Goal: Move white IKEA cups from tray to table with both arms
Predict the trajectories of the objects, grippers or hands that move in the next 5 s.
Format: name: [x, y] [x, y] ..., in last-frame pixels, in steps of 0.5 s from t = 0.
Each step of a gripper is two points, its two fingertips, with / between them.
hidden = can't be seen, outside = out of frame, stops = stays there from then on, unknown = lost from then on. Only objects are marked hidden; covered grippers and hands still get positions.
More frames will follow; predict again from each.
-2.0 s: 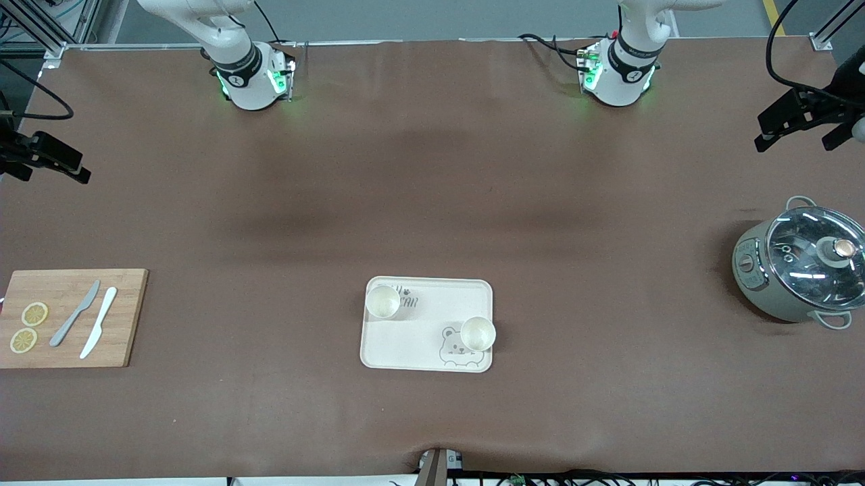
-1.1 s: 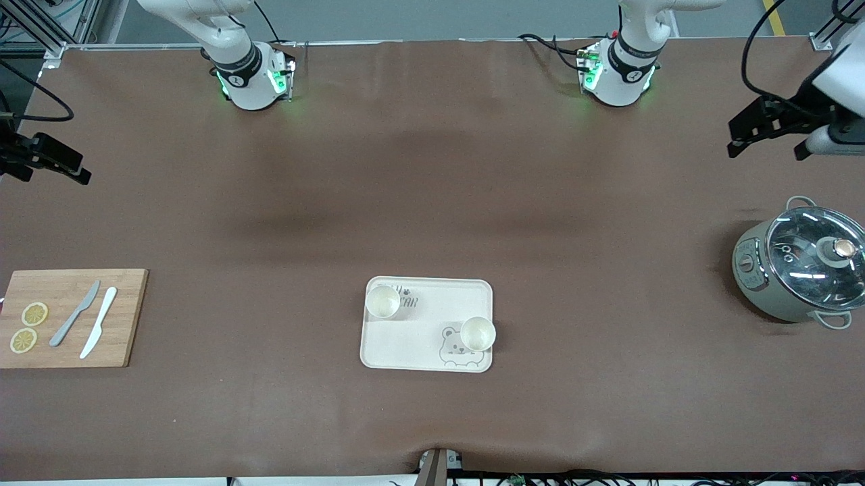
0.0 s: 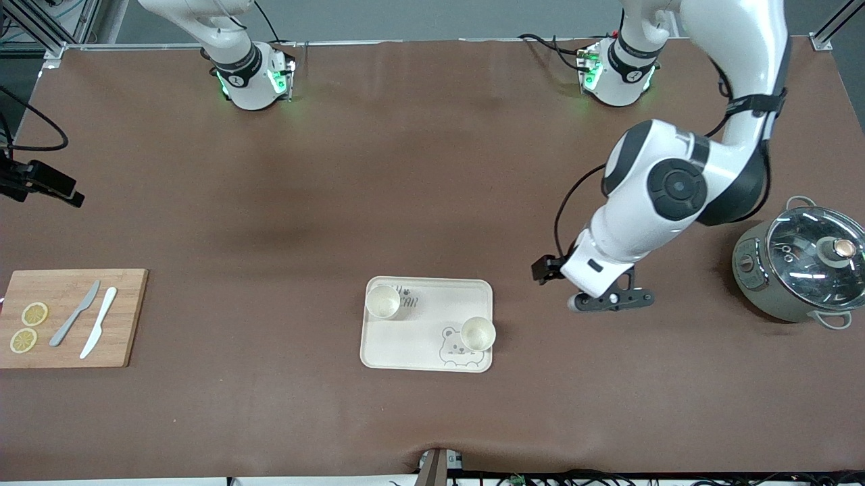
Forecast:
white cup: [477, 333] [477, 333] [477, 333] [477, 333] [500, 328] [536, 320] [572, 312] [602, 311] [632, 311] stops
white cup: [383, 301] [383, 301] [383, 301] [383, 301] [383, 301] [383, 301] [383, 301] [383, 301] [383, 301] [378, 300] [362, 295]
robot's left gripper: [542, 280]/[587, 277] [496, 305]/[536, 300] [475, 320]/[502, 317] [482, 340]/[500, 338] [487, 338]/[488, 338] [508, 330]/[509, 330] [592, 311]/[594, 310] [659, 310]/[660, 310] [661, 309]/[663, 309] [650, 310]/[653, 310] [654, 308]/[683, 302]
robot's right gripper: [28, 197]/[79, 202] [53, 213]/[102, 218] [86, 244]/[130, 249] [138, 272]/[177, 277] [207, 278]/[243, 290] [281, 285]/[310, 303] [315, 282]/[341, 302] [349, 282]/[373, 304] [366, 288]/[381, 302] [378, 296]/[379, 296] [357, 287]/[358, 288]

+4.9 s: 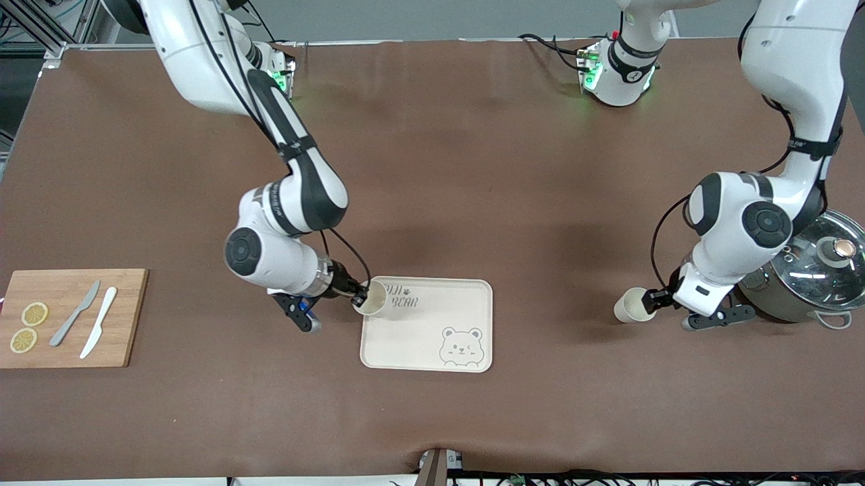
white cup: [372, 298] [314, 280] [238, 259] [190, 243] stops
robot's left gripper: [650, 311]/[675, 306] [687, 281]/[734, 275] [748, 231]/[806, 220] [777, 180]/[844, 170] [778, 157]/[845, 147] [771, 146]/[834, 139] [762, 137]/[824, 131] [756, 137]/[818, 132] [747, 138]/[809, 134] stops
robot's right gripper: [365, 289]/[365, 290] [302, 272]/[303, 273] [220, 253]/[221, 253] [174, 241]/[175, 241] [183, 239]/[184, 239] [183, 240]/[184, 240] [175, 232]/[198, 231] [130, 237]/[165, 233] [65, 244]/[108, 237] [20, 230]/[77, 217] [11, 155]/[73, 141]

